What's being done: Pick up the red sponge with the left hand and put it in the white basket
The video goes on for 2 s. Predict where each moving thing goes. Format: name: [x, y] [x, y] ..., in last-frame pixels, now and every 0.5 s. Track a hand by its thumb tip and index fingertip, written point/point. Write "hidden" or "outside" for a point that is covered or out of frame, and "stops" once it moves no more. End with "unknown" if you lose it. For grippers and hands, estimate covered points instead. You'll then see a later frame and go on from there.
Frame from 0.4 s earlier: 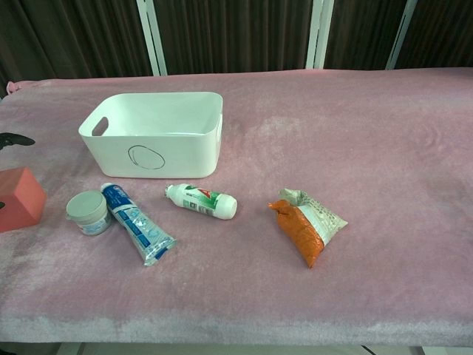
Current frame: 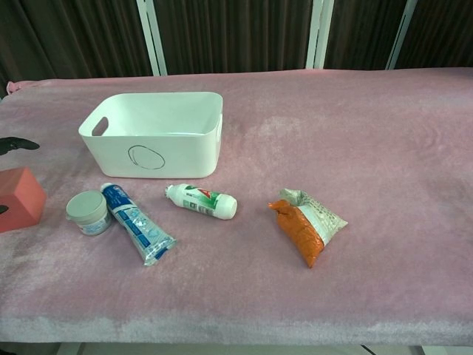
red sponge: [13, 199] [11, 198] [8, 118] [84, 50] [131, 62]
left robot hand: [7, 209]/[39, 146] [21, 201]/[48, 158] [15, 117]/[31, 92] [99, 48]/[97, 16] [149, 65]/[150, 24]

